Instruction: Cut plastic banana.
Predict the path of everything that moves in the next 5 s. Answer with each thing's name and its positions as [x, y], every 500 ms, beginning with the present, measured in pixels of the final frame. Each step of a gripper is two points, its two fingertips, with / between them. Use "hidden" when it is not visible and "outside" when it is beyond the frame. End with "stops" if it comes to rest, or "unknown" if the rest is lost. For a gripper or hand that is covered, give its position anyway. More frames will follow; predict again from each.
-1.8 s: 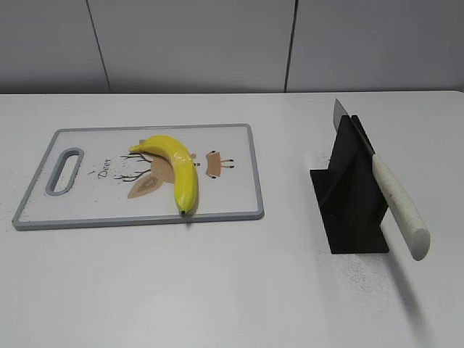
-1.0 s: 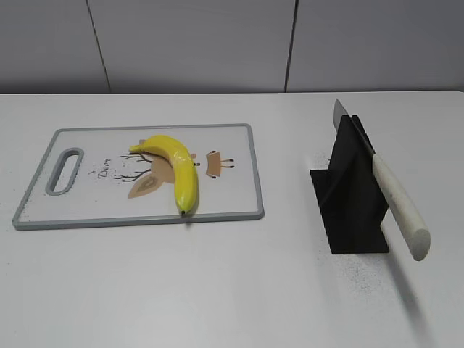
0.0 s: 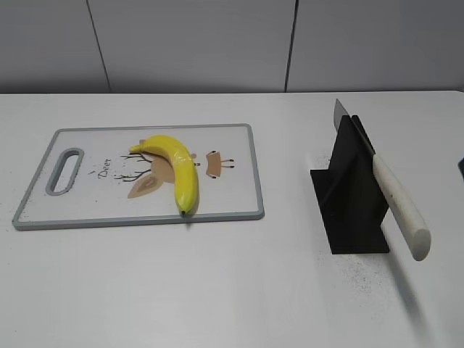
kitchen knife with white handle: [383, 178] [383, 178] [384, 178] [394, 164] [390, 113] [372, 69] [315, 44] [262, 48] [216, 68] [195, 77] [194, 77]
robot's left gripper: outside outside outside outside outside outside outside outside [73, 18]/[78, 60] [117, 56]/[119, 91] [125, 81]/[125, 98]
robot's right gripper: outside [381, 196]/[426, 190] [381, 225]/[398, 224] [389, 204]/[407, 203] [409, 162]/[428, 162] [398, 81]/[415, 77] [342, 49]/[353, 41] [297, 58]/[304, 50] [251, 74]/[252, 65] [246, 83]/[246, 74] [241, 81]/[241, 72]

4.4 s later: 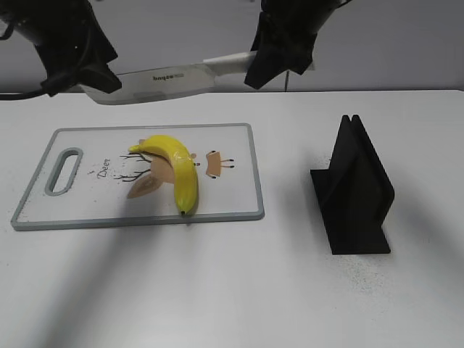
kitchen knife with white handle: [196, 77] [193, 77] [203, 75] [208, 98] [221, 145] [224, 135] [229, 105] [237, 69] [281, 13] [335, 41] [380, 75]
robot's left gripper: [115, 52]/[117, 89] [123, 79]/[124, 96] [131, 88]/[131, 89] [141, 112]/[141, 112] [156, 163]/[156, 163] [156, 139]/[156, 139] [142, 80]/[142, 82] [104, 14]/[130, 46] outside/[35, 56] outside outside
robot's right gripper: [247, 81]/[247, 72] [241, 83]/[241, 75] [251, 81]/[251, 72] [255, 105]/[256, 96] [263, 159]/[264, 152] [267, 134]/[268, 125] [268, 89]/[269, 80] [275, 78]/[277, 71] [297, 14]/[307, 11] [348, 46]/[361, 45] [395, 102]/[412, 101]

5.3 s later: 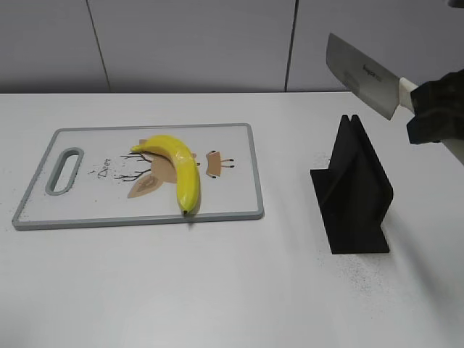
kitchen knife with white handle: [401, 102] [407, 142] [402, 146] [397, 151] [397, 149] [399, 145] [399, 152] [391, 167] [383, 177] stops
robot's right gripper: [415, 128]/[433, 128] [413, 167]/[431, 168] [410, 167]/[427, 168] [403, 179]/[419, 180] [393, 187]/[409, 188] [396, 169]/[413, 171] [395, 182]/[412, 184] [386, 182]/[418, 187] [408, 152]/outside outside outside

